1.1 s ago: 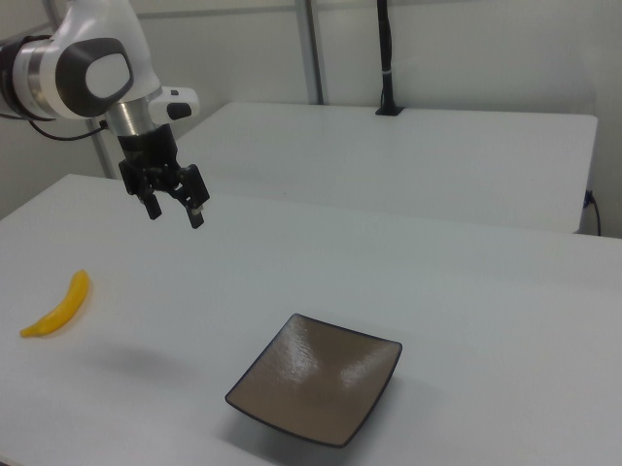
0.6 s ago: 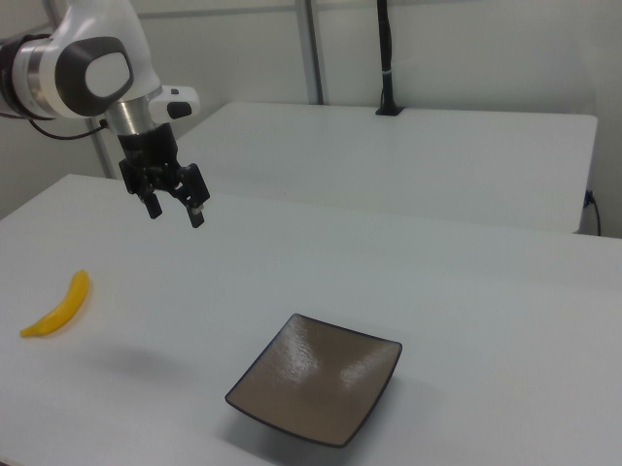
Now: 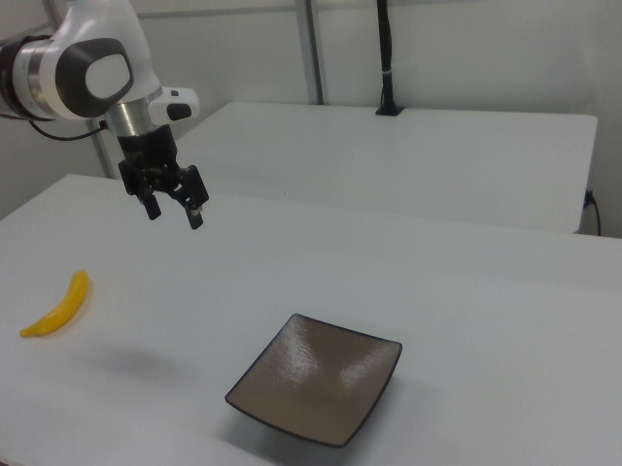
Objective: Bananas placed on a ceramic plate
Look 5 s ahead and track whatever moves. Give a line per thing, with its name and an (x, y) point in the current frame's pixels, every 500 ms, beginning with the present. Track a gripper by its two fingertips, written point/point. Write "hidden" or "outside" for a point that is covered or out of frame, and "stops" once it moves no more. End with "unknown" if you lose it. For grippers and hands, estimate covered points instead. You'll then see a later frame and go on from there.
yellow banana: (64, 311) (64, 311) (64, 311) (64, 311) (64, 311) (64, 311) (66, 304) (68, 290) (91, 281) (169, 288) (242, 319)
gripper: (196, 225)/(158, 217) (176, 235)/(138, 224) (137, 256)/(99, 244) (104, 269)/(68, 256) (81, 294)/(45, 281) (71, 315)/(37, 303) (65, 319)/(52, 315) (70, 300)/(57, 296) (105, 278)/(90, 277) (187, 286)/(169, 285) (268, 320)/(249, 317)

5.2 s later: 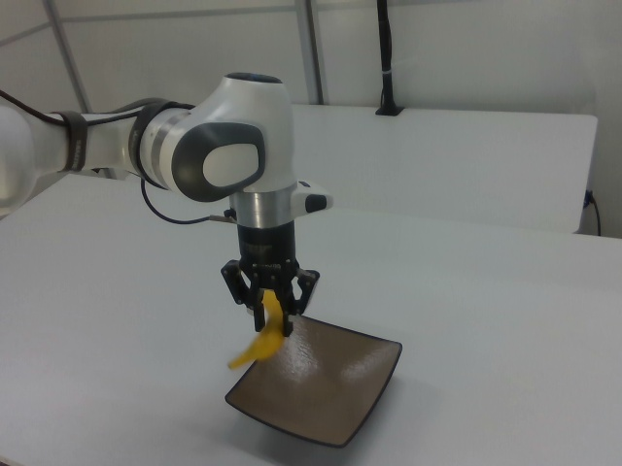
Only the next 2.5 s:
yellow banana: (268, 331) (294, 348) (321, 365) (328, 369) stops
gripper: (285, 330)/(262, 327) (307, 326)/(253, 318) (296, 309)/(246, 295) (241, 233)/(199, 219) (178, 214)/(137, 204) (175, 222)/(133, 215)

